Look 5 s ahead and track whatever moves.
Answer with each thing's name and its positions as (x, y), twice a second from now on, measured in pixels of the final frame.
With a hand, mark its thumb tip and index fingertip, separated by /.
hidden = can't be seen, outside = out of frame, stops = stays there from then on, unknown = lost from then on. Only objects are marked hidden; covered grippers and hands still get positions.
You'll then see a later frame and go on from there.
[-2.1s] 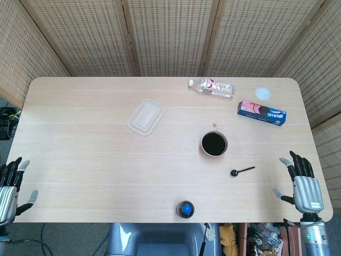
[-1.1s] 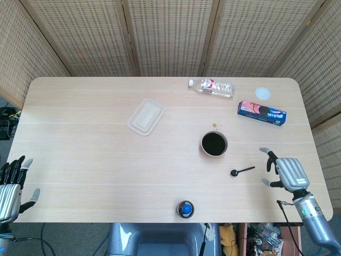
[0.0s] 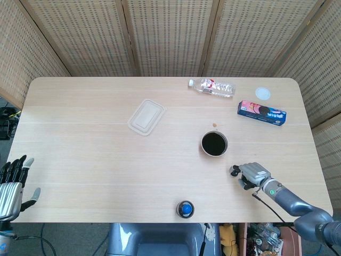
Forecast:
small black spoon: (241, 171) (242, 170) (242, 166) (250, 162) (251, 161) (251, 161) (250, 163) (248, 166) (250, 167) stops
right robot hand: (239, 180)/(230, 171) (240, 181)/(231, 173) (242, 181)/(235, 172) (252, 178)/(246, 169) (253, 176)/(247, 167) (255, 175)/(249, 167) (259, 176)/(252, 169) (263, 176)/(256, 171) (264, 174)/(258, 167) (256, 171)/(252, 161) (246, 168)/(243, 157)

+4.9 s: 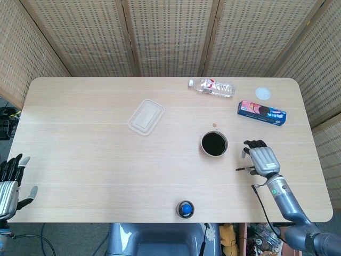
right robot hand: (246, 168)/(243, 156) (244, 167)/(242, 158) (243, 168)/(242, 160) (243, 169)/(241, 162) (242, 170)/(240, 164) stops

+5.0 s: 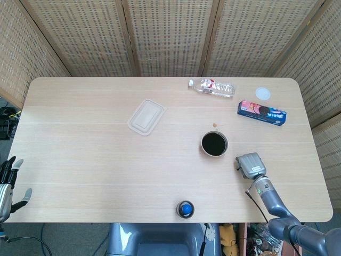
small black spoon: (249, 166) (249, 166) (240, 157) (223, 145) (214, 139) (212, 139) (212, 139) (210, 144) (217, 140) (214, 143) (218, 141)
left robot hand: (30, 189)/(22, 159) (31, 189)/(22, 159) (31, 189)/(23, 160) (27, 191)/(18, 162) (25, 192)/(16, 163) (24, 193)/(15, 164) (25, 193)/(15, 164) (25, 193)/(16, 164) (27, 193)/(18, 164) stops
right robot hand: (240, 169)/(239, 166) (241, 170)/(240, 167) (232, 159)/(231, 156) (216, 146)/(214, 143) (206, 138)/(205, 135) (205, 136)/(203, 134) (205, 136)/(202, 134) (202, 143)/(200, 140) (210, 138)/(208, 135) (207, 142)/(205, 139) (212, 140)/(210, 138)

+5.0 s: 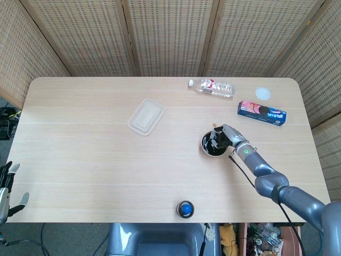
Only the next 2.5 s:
small black spoon: (218, 141) (213, 140) (212, 145) stops
right robot hand: (212, 140)/(210, 138) (206, 138)/(205, 135) (205, 145)/(202, 142) (206, 153)/(202, 133) (217, 147)/(216, 129) (247, 154)/(249, 135)

